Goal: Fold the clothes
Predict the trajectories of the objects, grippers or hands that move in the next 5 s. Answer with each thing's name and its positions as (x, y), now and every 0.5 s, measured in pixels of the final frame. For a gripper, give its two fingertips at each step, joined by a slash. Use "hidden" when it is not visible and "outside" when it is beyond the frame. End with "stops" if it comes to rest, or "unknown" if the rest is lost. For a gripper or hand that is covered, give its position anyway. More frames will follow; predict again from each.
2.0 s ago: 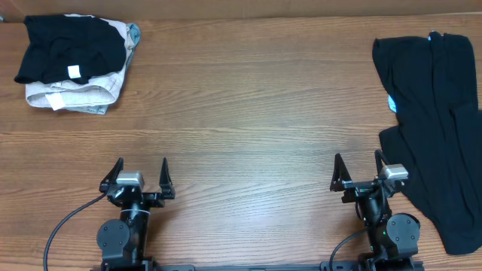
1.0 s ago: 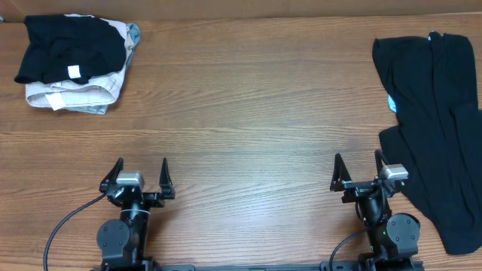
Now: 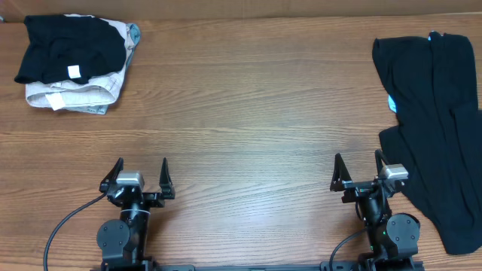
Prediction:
robot's left gripper: (124, 160)/(164, 160) (123, 160)/(163, 160) (127, 156)/(168, 159) (130, 151)/(174, 165) (125, 130)/(169, 139) (144, 120)/(178, 117) (167, 121)/(198, 121) (181, 119)/(212, 124) (183, 120)/(215, 125) (178, 114)/(211, 120) (175, 103)/(209, 108)
robot's right gripper: (337, 155)/(375, 152) (338, 155)/(376, 151) (340, 152)/(379, 146) (359, 153)/(404, 141) (361, 108)/(409, 104) (354, 92)/(391, 106) (393, 138)/(415, 167) (389, 149)/(410, 179) (392, 162)/(403, 177) (392, 167)/(392, 167) (340, 138)/(340, 139)

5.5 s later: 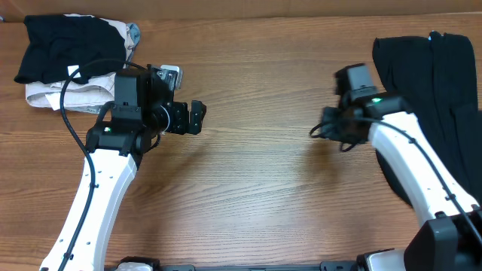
black t-shirt: (439, 135) (439, 135) (439, 135) (439, 135) (438, 135) (396, 136) (337, 138) (326, 91) (298, 65) (254, 136) (255, 139)
light blue t-shirt: (437, 139) (437, 139) (437, 139) (437, 139) (437, 139) (397, 140) (342, 140) (337, 140) stops
robot's left gripper: (168, 104)/(204, 109) (168, 103)/(204, 108) (168, 103)/(204, 108) (168, 105)/(203, 110) (164, 105)/(200, 110) (146, 103)/(185, 102) (113, 107)/(152, 98) (118, 107)/(155, 98) stops
robot's right gripper: (324, 130)/(340, 133) (367, 121)/(390, 129) (365, 130)/(387, 136) (376, 132)/(395, 138) (386, 141)/(386, 141) (309, 114)/(309, 114) (239, 145)/(239, 145) (302, 33)/(302, 33) outside (220, 57)/(223, 56) (274, 44)/(309, 45)

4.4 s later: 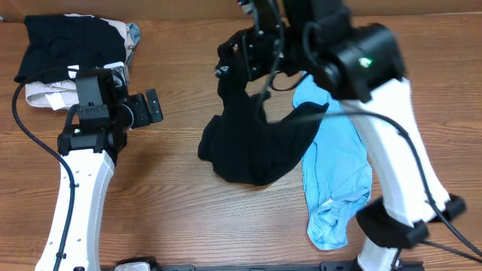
light blue t-shirt: (337, 140) (337, 140) (337, 140) (337, 140) (351, 134) (389, 135) (430, 151) (437, 154) stops
robot's left gripper: (118, 108)/(156, 99) (118, 109)/(156, 100) (120, 108)/(157, 100) (120, 108)/(157, 99) (120, 108)/(157, 99) (120, 109)/(157, 100) (120, 109)/(157, 100) (139, 88)/(175, 86) (193, 59)/(229, 65) (204, 77)/(233, 82) (221, 88)/(233, 90)
robot's right gripper: (224, 53)/(224, 53) (251, 50)/(285, 48) (342, 77)/(369, 89) (328, 131)/(350, 141) (332, 130)/(353, 140) (415, 124)/(430, 144) (467, 146)/(476, 170) (462, 67)/(480, 98) (383, 56)/(409, 80) (360, 77)/(388, 95) (358, 82)/(384, 100)

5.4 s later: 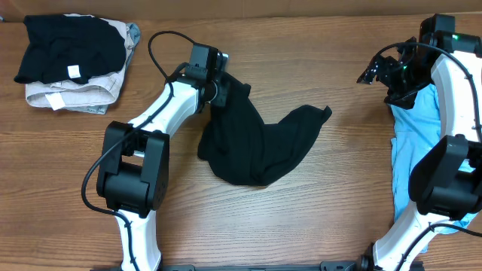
black t-shirt: (255, 139) (248, 128) (243, 120) (243, 120) (246, 84) (230, 123) (247, 123) (267, 111) (271, 109) stops
robot's left gripper: (218, 87)/(218, 87) (202, 32)/(202, 32) (199, 35)/(199, 35) (197, 39)/(197, 39) (155, 21)/(156, 21) (85, 47)/(86, 47) (124, 46)/(125, 46) (175, 45)/(194, 46) (179, 64)/(219, 68) (209, 108)/(247, 124) (243, 157)/(270, 179)
robot's right gripper: (357, 83)/(384, 100) (341, 92)/(368, 106) (315, 116)/(332, 123) (326, 121)/(326, 121) (385, 89)/(385, 89) (458, 119)/(458, 119) (449, 125)/(449, 126) (411, 108)/(411, 108) (401, 106)/(401, 106) stops

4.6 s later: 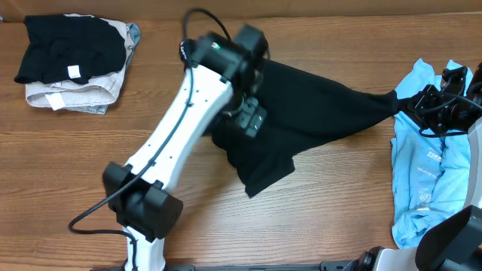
black t-shirt: (271, 109) (271, 109) (271, 109) (272, 108) (273, 106) (272, 99) (257, 90) (241, 96) (242, 60) (244, 23) (239, 13)
robot's left gripper: (213, 118)/(250, 134) (244, 165)/(269, 188) (242, 175)/(260, 197) (249, 186)/(259, 198) (254, 196)/(254, 196) (248, 110)/(248, 110) (152, 17)/(152, 17) (20, 54)/(21, 54) (44, 37)/(44, 37) outside outside
robot's right gripper: (400, 107)/(400, 107) (402, 108)/(402, 109) (402, 109)/(402, 109) (402, 109)/(402, 109) (402, 111)/(402, 111) (399, 110)/(399, 110) (443, 66)/(443, 66) outside outside outside outside

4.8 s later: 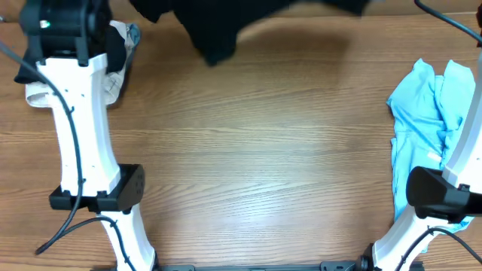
black t-shirt: (241, 2) (236, 31) (243, 39) (259, 51) (262, 45) (260, 11) (254, 23) (245, 59) (247, 75) (258, 106) (272, 126)
robot's left gripper: outside outside (146, 20)/(146, 20) (88, 4)/(88, 4) outside outside outside (137, 39)/(137, 39) (143, 74)/(143, 74) (151, 124)/(152, 124) (182, 143)/(182, 143)
robot's right gripper: outside outside (405, 1)/(405, 1) outside outside outside outside (396, 22)/(396, 22) (410, 55)/(411, 55) (411, 128)/(411, 128) (377, 175)/(377, 175)

